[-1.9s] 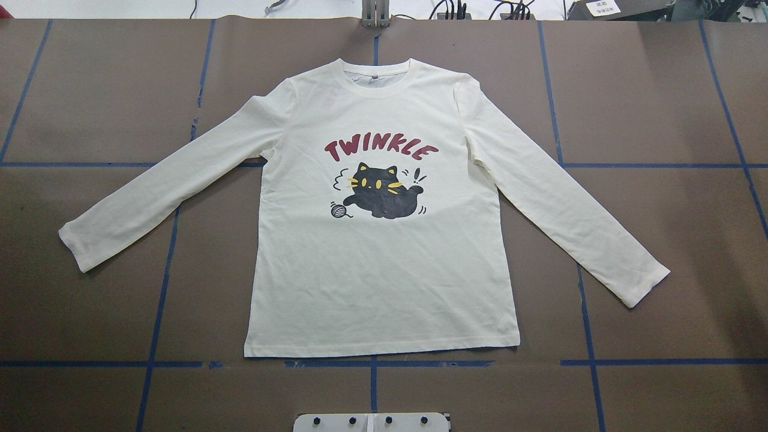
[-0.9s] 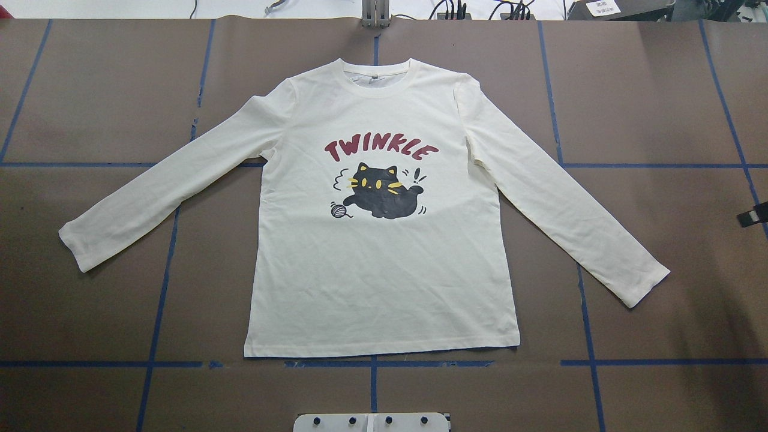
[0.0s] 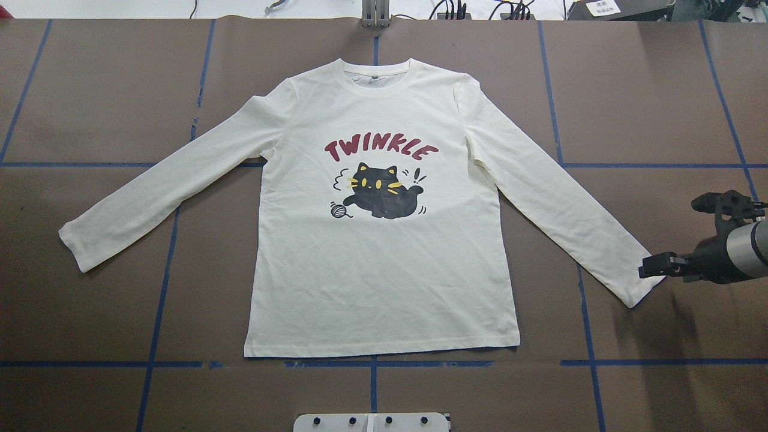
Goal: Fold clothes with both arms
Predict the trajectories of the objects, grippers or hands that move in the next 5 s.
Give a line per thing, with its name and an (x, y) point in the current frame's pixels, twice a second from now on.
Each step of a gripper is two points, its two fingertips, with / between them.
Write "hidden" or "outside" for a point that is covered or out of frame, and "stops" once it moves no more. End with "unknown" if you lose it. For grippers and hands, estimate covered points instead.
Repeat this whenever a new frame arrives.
white long-sleeve cat shirt: (374, 211) (374, 211) (374, 211) (374, 211) (374, 211) (369, 211) (362, 210) (356, 211) stops
robot's right gripper: (640, 273)/(681, 277) (640, 269)/(677, 280) (649, 267)/(677, 276) (652, 268)/(675, 276) (661, 270)/(661, 270) (617, 219)/(617, 219) (461, 133)/(462, 133) (286, 150)/(287, 150) (254, 168)/(259, 170) (235, 140)/(264, 152) (330, 127)/(370, 151)

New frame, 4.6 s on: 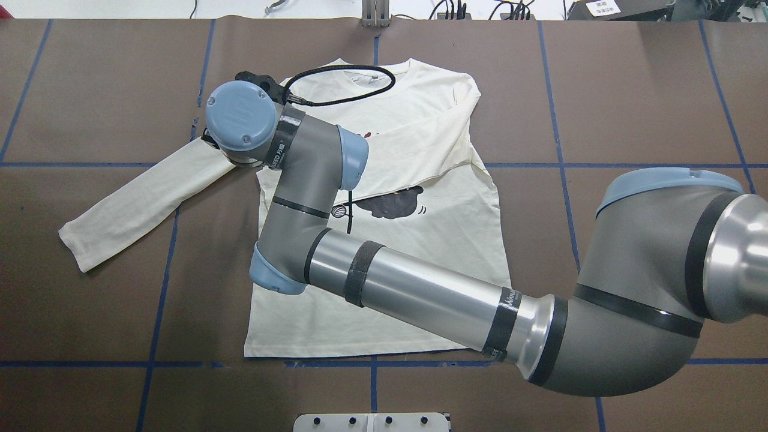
white long-sleeve cat shirt: (355, 211) (355, 211) (355, 211) (355, 211) (356, 211) (359, 211) (362, 210) (373, 212) (379, 214) stops
robot's left gripper: outside outside/(5, 193) (26, 219)/(62, 222) (50, 229)/(82, 232) (63, 233)/(79, 234) (75, 226)/(75, 226) (145, 162)/(146, 162) (343, 107)/(344, 107) (471, 149)/(472, 149) (483, 147)/(484, 146) (482, 157)/(498, 148)
robot's right gripper: (238, 135)/(269, 149) (346, 126)/(386, 151) (456, 119)/(493, 146) (466, 123)/(503, 150) (460, 130)/(497, 157) (456, 134)/(493, 160) (476, 125)/(513, 153) (529, 128)/(566, 156) (551, 128)/(588, 157) (560, 134)/(597, 163) (567, 144)/(604, 173)

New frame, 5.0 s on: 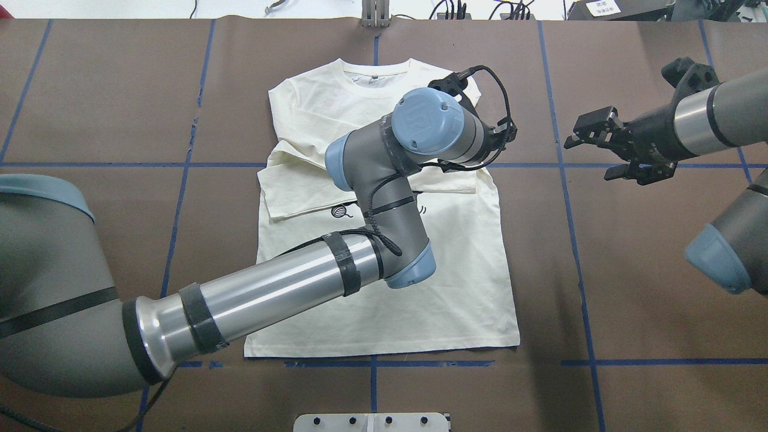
robot's left gripper: (483, 157)/(498, 148) (409, 174)/(432, 162) (335, 193)/(352, 185) (314, 195)/(337, 184) (312, 196)/(335, 185) (309, 197)/(332, 185) (295, 230)/(317, 220) (251, 339)/(291, 318) (246, 372)/(280, 353) (245, 367)/(275, 350) (252, 360)/(266, 352)
robot's right gripper: (567, 144)/(604, 173) (521, 204)/(561, 225) (484, 291)/(525, 309) (487, 335)/(526, 353) (496, 337)/(527, 352) (510, 338)/(512, 339) (508, 334)/(509, 335) (503, 332)/(504, 332) stops

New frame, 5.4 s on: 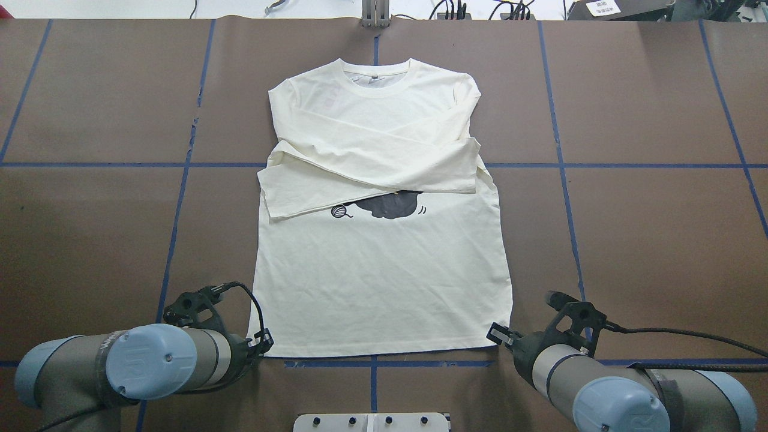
white long-sleeve cat shirt: (379, 214) (380, 223) (380, 233) (380, 242) (380, 234) (376, 185) (376, 169) stops
robot's left gripper: (247, 357)/(259, 351) (249, 353)/(252, 351) (253, 355)/(254, 354) (241, 373)/(242, 372) (249, 285)/(250, 284) (247, 178)/(247, 178) (244, 135)/(244, 135) (248, 131)/(249, 130) (246, 131)/(252, 128) (246, 126)/(262, 118) (243, 122)/(260, 114)
robot's right gripper: (502, 330)/(502, 331) (502, 329)/(503, 330) (509, 334)/(510, 335) (524, 353)/(525, 353) (516, 278)/(517, 279) (503, 176)/(503, 177) (489, 110)/(490, 110) (480, 103)/(481, 103) (472, 111)/(473, 111) (464, 106)/(478, 113) (474, 152)/(511, 175)

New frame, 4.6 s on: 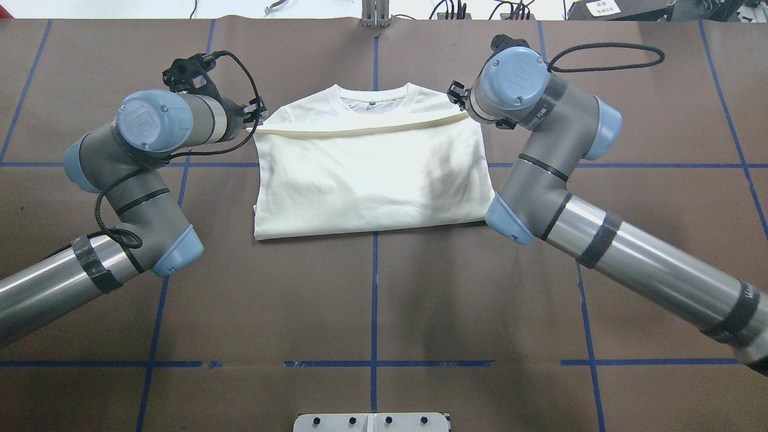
white long-sleeve cat shirt: (374, 164) (374, 164) (374, 164) (376, 166) (383, 179) (399, 214) (418, 259) (437, 303) (439, 308) stops
robot's left gripper: (246, 125)/(262, 117) (243, 123)/(259, 115) (243, 121)/(259, 113) (243, 119)/(259, 111) (242, 118)/(258, 110) (249, 121)/(264, 113) (269, 137)/(284, 128) (291, 219)/(306, 207) (308, 308)/(328, 292) (316, 325)/(338, 307) (317, 317)/(336, 301)
robot's right gripper: (464, 108)/(481, 117) (476, 158)/(512, 182) (477, 186)/(508, 213) (479, 209)/(494, 224) (486, 233)/(486, 233) (496, 351)/(496, 351) outside (495, 346)/(535, 372) (519, 245)/(559, 275) (526, 234)/(565, 263) (525, 233)/(565, 262)

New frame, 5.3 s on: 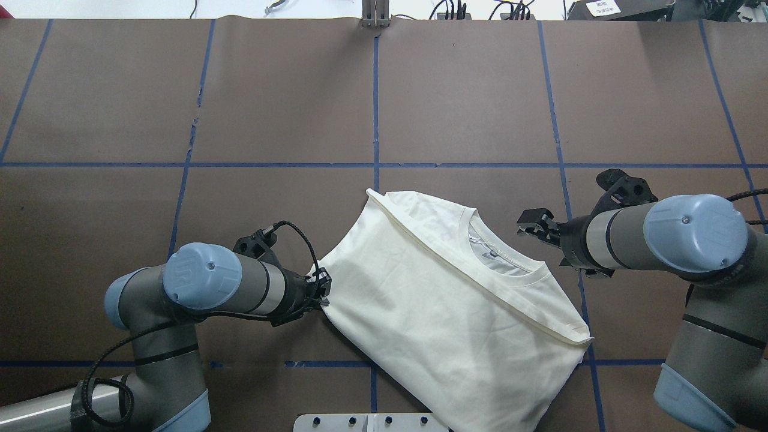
white long-sleeve cat shirt: (442, 308) (420, 282) (405, 263) (388, 234) (376, 214) stops
robot's left gripper: (319, 309)/(332, 298) (306, 248)/(307, 247) (315, 141)/(316, 140) (320, 117)/(328, 112) (276, 140)/(310, 117) (258, 147)/(293, 124) (260, 152)/(296, 129) (260, 153)/(297, 130) (257, 149)/(294, 125) (247, 151)/(285, 126) (247, 154)/(284, 129)
robot's right gripper: (521, 232)/(561, 261) (507, 216)/(545, 245) (480, 202)/(518, 234) (442, 202)/(480, 232) (408, 223)/(449, 245) (399, 263)/(446, 263) (400, 285)/(445, 278) (420, 293)/(464, 285) (466, 294)/(512, 281) (426, 288)/(474, 291) (398, 287)/(433, 307)

